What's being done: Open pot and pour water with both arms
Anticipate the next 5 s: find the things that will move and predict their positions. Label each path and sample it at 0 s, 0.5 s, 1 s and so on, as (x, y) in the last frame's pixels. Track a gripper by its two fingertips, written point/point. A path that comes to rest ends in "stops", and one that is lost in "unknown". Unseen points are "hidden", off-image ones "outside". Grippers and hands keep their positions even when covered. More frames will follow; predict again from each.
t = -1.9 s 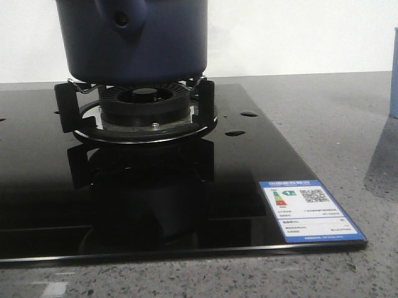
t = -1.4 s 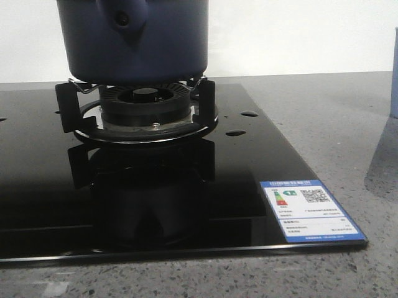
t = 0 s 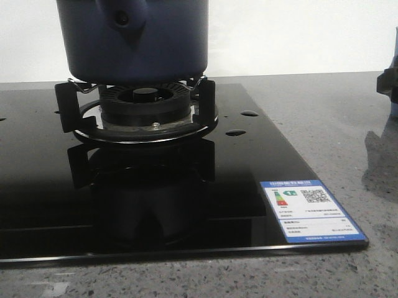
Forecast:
light blue cup: (395, 74) (388, 44) hidden hidden hidden hidden hidden hidden hidden hidden hidden
right gripper: (379, 84)/(394, 65) (365, 48)/(380, 34) outside outside outside outside outside outside outside outside outside

